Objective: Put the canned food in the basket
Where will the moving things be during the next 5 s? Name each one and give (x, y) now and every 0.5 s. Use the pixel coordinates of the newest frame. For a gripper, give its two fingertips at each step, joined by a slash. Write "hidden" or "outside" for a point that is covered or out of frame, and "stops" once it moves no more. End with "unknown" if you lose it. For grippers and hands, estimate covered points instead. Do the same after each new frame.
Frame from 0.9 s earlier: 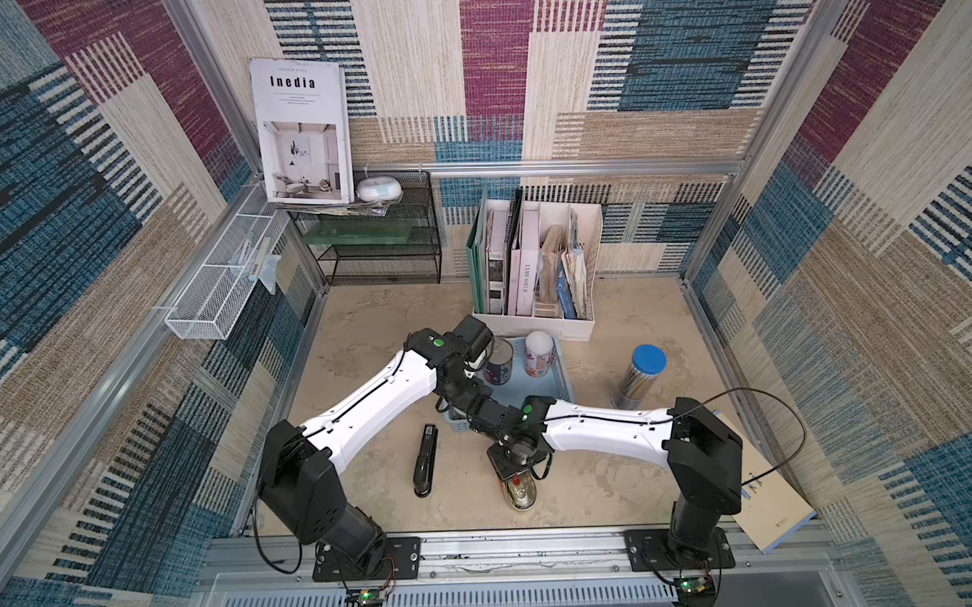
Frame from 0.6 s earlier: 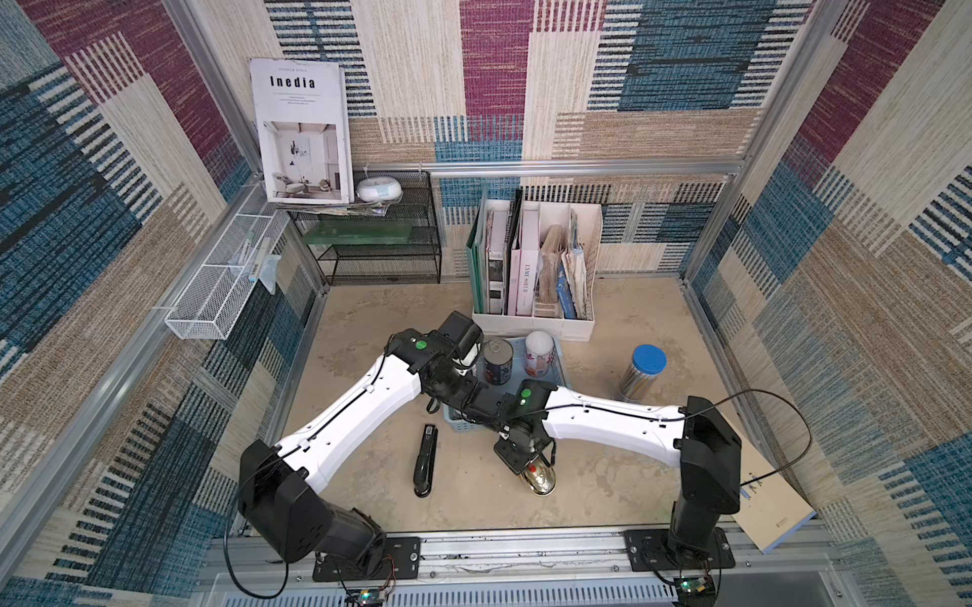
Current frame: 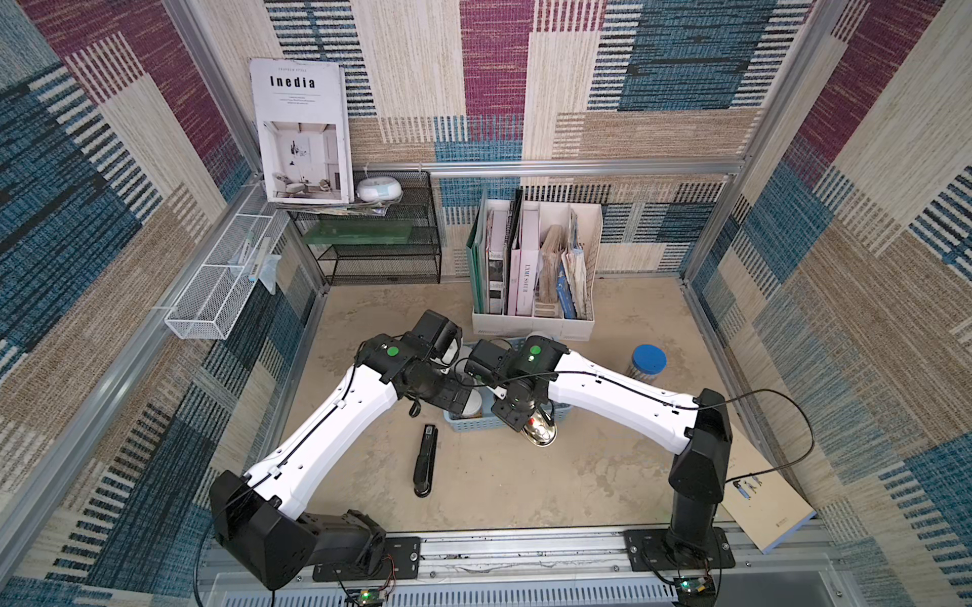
gold oval tin can: (535, 423) (535, 397) (534, 391) (529, 396) (526, 398) stops
robot's left gripper: (424, 384)/(465, 400) (420, 388)/(461, 402) (414, 391)/(455, 403) (412, 394)/(453, 407) (412, 394)/(453, 407) (412, 394)/(453, 406) (412, 394)/(453, 407) (413, 393)/(453, 406) (412, 393)/(453, 406) (409, 389)/(450, 402) (369, 370)/(414, 365)
robot's right gripper: (511, 418)/(527, 396) (504, 382)/(519, 362) (515, 385)/(526, 364) (514, 405)/(525, 379) (506, 394)/(522, 367) (512, 395)/(513, 393) (504, 392)/(505, 391) (499, 398)/(501, 397) (501, 413)/(502, 411) (506, 383)/(507, 381) (558, 349)/(602, 332)

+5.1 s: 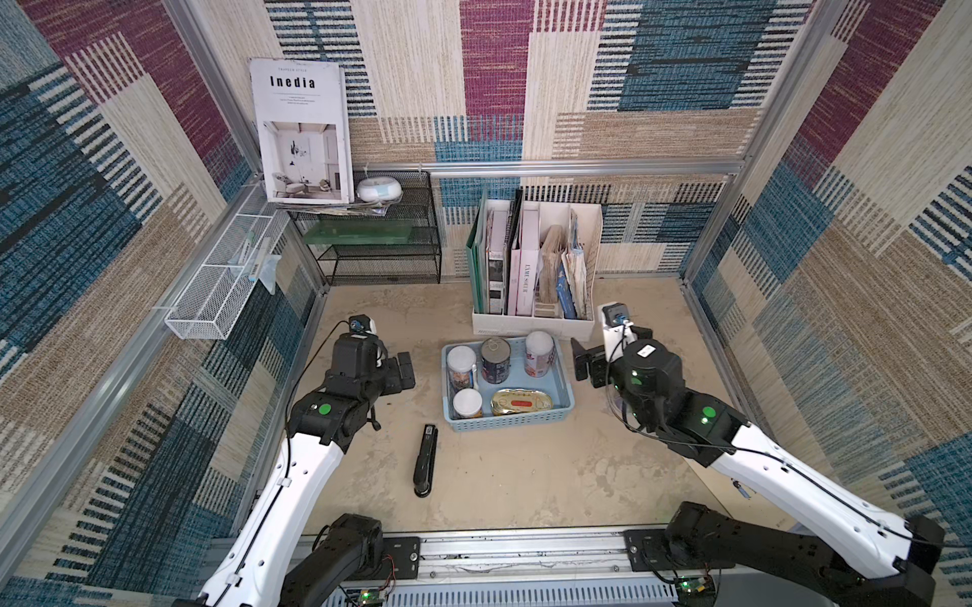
pencil tube with blue lid: (639, 378) (639, 378) (639, 378) (639, 378) (639, 378) (633, 376) (615, 380) (609, 389) (618, 395) stops
robot's left gripper: (362, 368)/(407, 360) (345, 373)/(386, 358) (347, 363)/(389, 350) (352, 364)/(393, 353) (354, 372)/(394, 363) (365, 370)/(403, 367) stops
robot's right gripper: (574, 340)/(621, 326) (682, 318)/(736, 333) (701, 326)/(745, 347) (693, 356)/(732, 378) (677, 364)/(715, 378) (662, 367)/(700, 374) (650, 364)/(690, 367) (651, 363)/(690, 366) (647, 364)/(685, 368) (620, 367)/(656, 361) (627, 356)/(665, 353)

